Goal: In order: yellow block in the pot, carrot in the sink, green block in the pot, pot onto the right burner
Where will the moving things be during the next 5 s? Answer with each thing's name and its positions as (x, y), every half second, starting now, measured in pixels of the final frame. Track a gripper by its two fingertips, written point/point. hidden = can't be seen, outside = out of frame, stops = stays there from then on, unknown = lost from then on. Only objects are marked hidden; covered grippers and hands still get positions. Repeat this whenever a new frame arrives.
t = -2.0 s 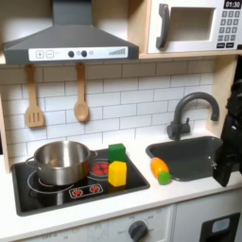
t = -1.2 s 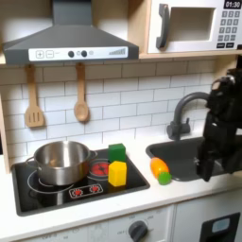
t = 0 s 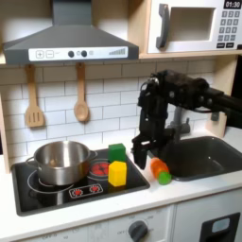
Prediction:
gripper: (143, 166)/(161, 159) (124, 167)/(142, 160) (115, 172)/(132, 165) (114, 173)/(131, 167) (115, 175)/(132, 168) (113, 178)/(130, 171) (110, 178)/(127, 171) (109, 179)/(126, 172) (109, 182)/(126, 176) (111, 182)/(124, 177) (111, 182)/(124, 177)

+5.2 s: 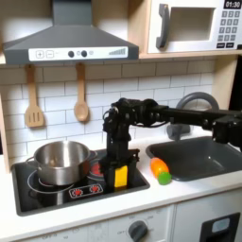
yellow block: (118, 175) (122, 165) (122, 156) (114, 147) (100, 140) (88, 138) (79, 140) (70, 140) (68, 150) (67, 154) (64, 152)
gripper: (113, 182)/(126, 177) (117, 174)/(131, 169) (115, 162)/(128, 156) (107, 154)/(121, 148) (91, 146)/(105, 139) (81, 146)/(94, 139) (72, 146)/(86, 140) (63, 148)/(77, 141) (61, 155)/(74, 148) (61, 162)/(74, 155) (57, 160)/(70, 153)

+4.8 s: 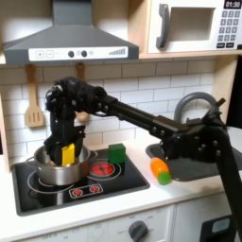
yellow block: (66, 153) (63, 152) (63, 154) (64, 156) (65, 160) (64, 165) stops
gripper: (59, 160)/(72, 153) (55, 159)/(69, 152) (55, 161)/(68, 154) (54, 163)/(68, 157) (58, 166)/(71, 159) (57, 166)/(74, 158) (58, 164)/(75, 156) (68, 149)/(85, 141) (87, 140)/(104, 132) (112, 139)/(130, 132) (133, 139)/(151, 133)

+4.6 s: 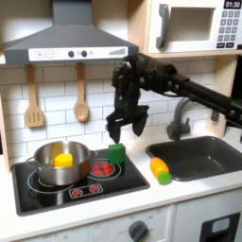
toy carrot: (161, 171) (161, 171) (161, 171) (161, 171) (161, 171) (161, 171) (161, 171) (161, 171) (161, 171) (161, 171) (166, 162)
gripper: (117, 139)/(134, 132) (136, 141)/(154, 135) (138, 144)/(157, 137) (140, 144)/(159, 138) (143, 145)/(163, 142) (149, 151)/(169, 149) (154, 161)/(174, 159) (152, 170)/(172, 168) (149, 173)/(168, 171) (153, 175)/(167, 174) (159, 164)/(173, 163)

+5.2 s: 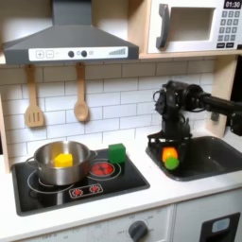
toy carrot: (170, 156) (176, 153) (181, 151) (187, 151) (190, 154) (184, 161) (180, 168) (180, 172) (181, 173) stops
gripper: (162, 159)/(176, 158) (169, 150)/(182, 150) (173, 154)/(187, 154) (181, 151)/(194, 152) (183, 156)/(196, 157) (174, 165)/(187, 166) (172, 171)/(185, 171) (171, 175)/(187, 176) (171, 172)/(189, 173) (171, 163)/(190, 163) (162, 154)/(180, 154)

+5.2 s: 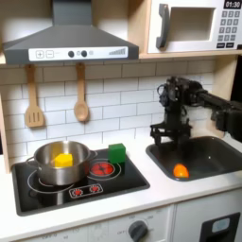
gripper: (159, 147)/(177, 147) (149, 144)/(167, 142) (139, 143)/(158, 141) (126, 141)/(145, 138) (114, 144)/(133, 142) (115, 148)/(133, 147) (117, 145)/(135, 144) (116, 144)/(134, 143) (114, 141)/(132, 140) (113, 142)/(131, 139) (112, 147)/(130, 144)

